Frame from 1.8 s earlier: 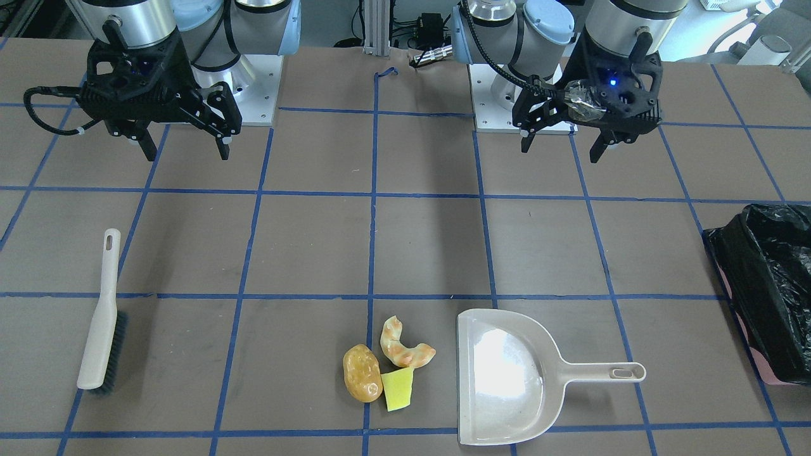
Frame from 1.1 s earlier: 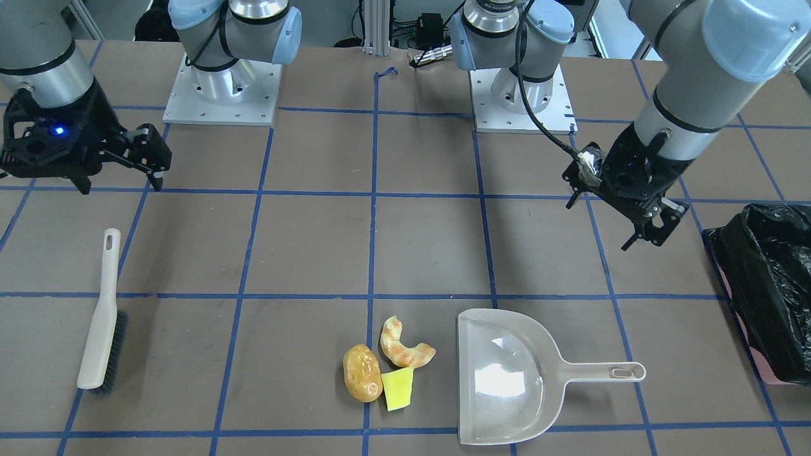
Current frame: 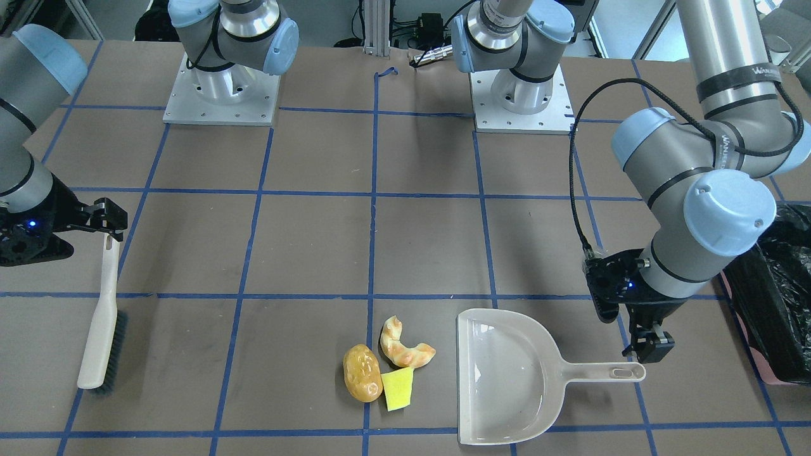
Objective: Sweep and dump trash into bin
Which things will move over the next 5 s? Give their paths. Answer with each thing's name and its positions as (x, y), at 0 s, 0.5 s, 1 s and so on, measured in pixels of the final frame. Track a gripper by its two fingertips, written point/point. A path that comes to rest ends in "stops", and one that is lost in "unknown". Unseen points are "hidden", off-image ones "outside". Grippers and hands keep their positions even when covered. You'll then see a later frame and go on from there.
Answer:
white hand brush: (103, 318) (103, 318) (103, 318) (103, 318) (102, 321) (103, 324) (143, 325) (187, 324) (256, 312) (294, 315) (332, 319)
robot's left gripper: (625, 351)/(607, 301) (625, 379)/(610, 327) (620, 393)/(606, 342) (613, 398)/(600, 351) (608, 394)/(598, 356) (601, 385)/(596, 367) stops
robot's right gripper: (120, 236)/(62, 245) (128, 253)/(74, 263) (137, 260)/(89, 270) (139, 263)/(99, 271) (127, 267)/(112, 270) (118, 273)/(103, 275) (132, 281)/(117, 283) (206, 274)/(192, 274) (281, 262)/(268, 261) (326, 267)/(313, 265) (355, 272)/(342, 269)

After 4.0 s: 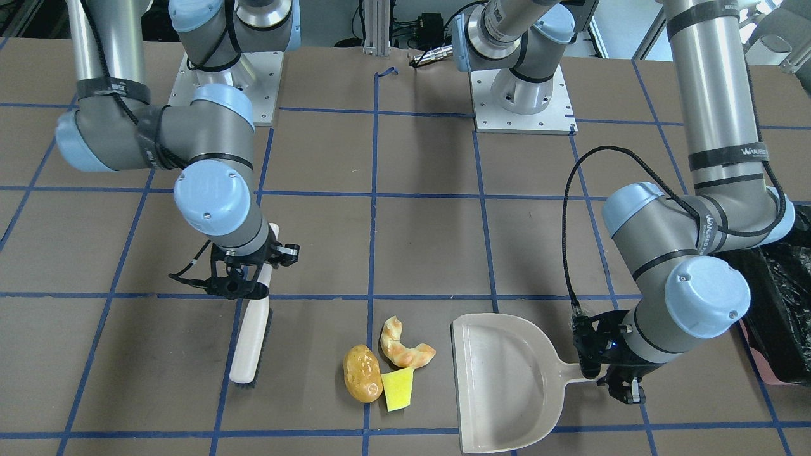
white hand brush: (256, 312) (294, 315) (332, 319) (374, 322) (421, 324) (467, 326) (472, 325) (448, 338) (408, 359) (400, 387) (407, 413)
golden oval bun: (362, 374) (365, 375) (368, 376) (386, 387) (419, 408) (451, 428) stops
curved croissant: (403, 346) (403, 346) (403, 346) (421, 351) (456, 361) (490, 371) (505, 370) stops
yellow sponge piece: (398, 389) (399, 389) (401, 390) (422, 397) (460, 410) (497, 423) stops
robot's right gripper: (281, 262)/(268, 261) (326, 267)/(313, 265) (355, 272)/(342, 269) (389, 280)/(376, 277) (433, 286)/(420, 284) (472, 281)/(459, 280) (493, 277)/(479, 276) (461, 269)/(447, 267) (415, 293)/(401, 291) (408, 324)/(394, 322) (413, 343)/(399, 342)

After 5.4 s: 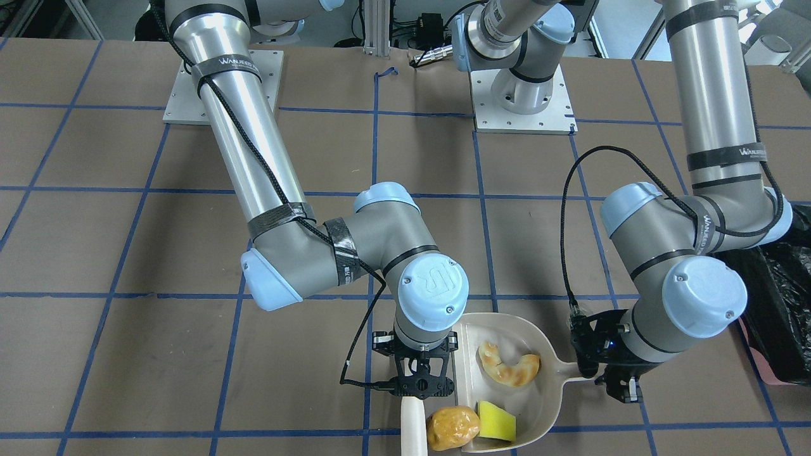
white hand brush: (414, 423) (443, 407) (440, 392) (417, 379) (383, 366) (272, 354) (161, 343) (123, 335) (99, 328) stops
white dustpan: (521, 380) (520, 380) (519, 380) (519, 379) (525, 377) (575, 360) (625, 344) (727, 273) (803, 218) hidden hidden
golden oval bun: (454, 428) (475, 420) (484, 416) (486, 416) (495, 413) (547, 397) (600, 381) (704, 305) (783, 247) hidden hidden
curved croissant: (508, 367) (508, 367) (507, 366) (505, 365) (510, 361) (559, 346) (607, 330) (708, 260) (784, 205) hidden hidden
yellow sponge piece: (495, 422) (512, 411) (519, 405) (520, 402) (528, 398) (580, 383) (632, 368) hidden hidden hidden hidden
robot's left gripper: (598, 382)/(593, 363) (596, 381)/(592, 362) (595, 381)/(591, 362) (595, 381)/(590, 362) (595, 381)/(591, 363) (621, 377)/(615, 359) (709, 348)/(701, 330) outside outside outside outside
robot's right gripper: (418, 351)/(403, 351) (440, 344)/(426, 344) (469, 321)/(455, 321) (467, 306)/(453, 306) (396, 301)/(381, 300) (284, 286)/(269, 285) (192, 286)/(176, 286) (136, 279)/(121, 278) (128, 274)/(114, 274) (120, 270)/(105, 270) (119, 275)/(104, 275)

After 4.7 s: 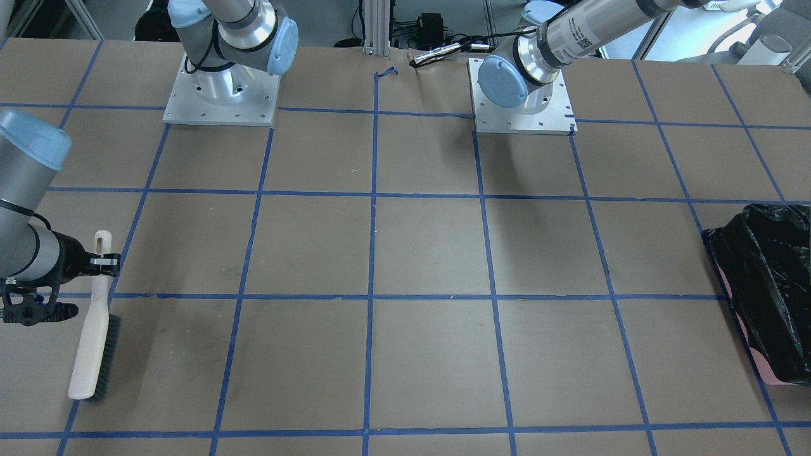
white dustpan: hidden hidden hidden hidden hidden hidden hidden hidden hidden (791, 274) (719, 298)
golden oval bun: hidden hidden hidden (793, 318) (806, 342) stops
robot's right gripper: (118, 271)/(103, 271) (120, 276)/(105, 277) (124, 278)/(95, 279) (116, 267)/(61, 267) (108, 206)/(46, 198) (186, 182)/(121, 177) (222, 169)/(156, 168) (228, 153)/(163, 155) (229, 146)/(164, 150) (228, 139)/(162, 143) (228, 137)/(162, 141)

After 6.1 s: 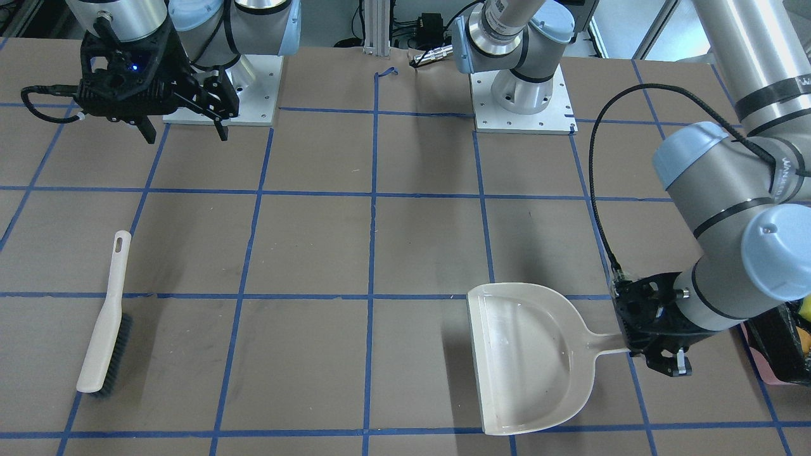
white dustpan: (549, 356) (541, 359) (534, 362) (528, 365) stops
robot's left gripper: (634, 353)/(628, 334) (616, 373)/(612, 354) (610, 379)/(607, 360) (607, 378)/(604, 359) (609, 379)/(606, 361) (603, 380)/(600, 361) (599, 376)/(596, 357) (601, 375)/(598, 355) (606, 382)/(598, 344) (600, 372)/(585, 328) (572, 316)/(546, 275)

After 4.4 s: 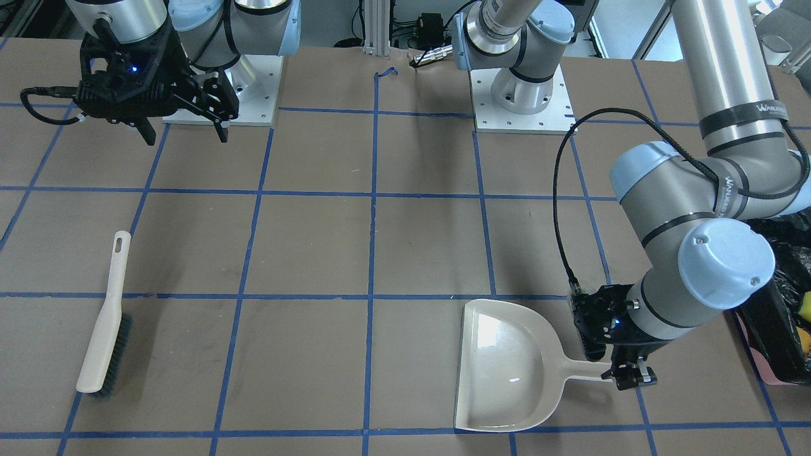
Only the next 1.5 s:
robot's left gripper: (605, 376)/(591, 333) (572, 329)/(549, 287) (588, 251)/(545, 216) (599, 188)/(543, 170)

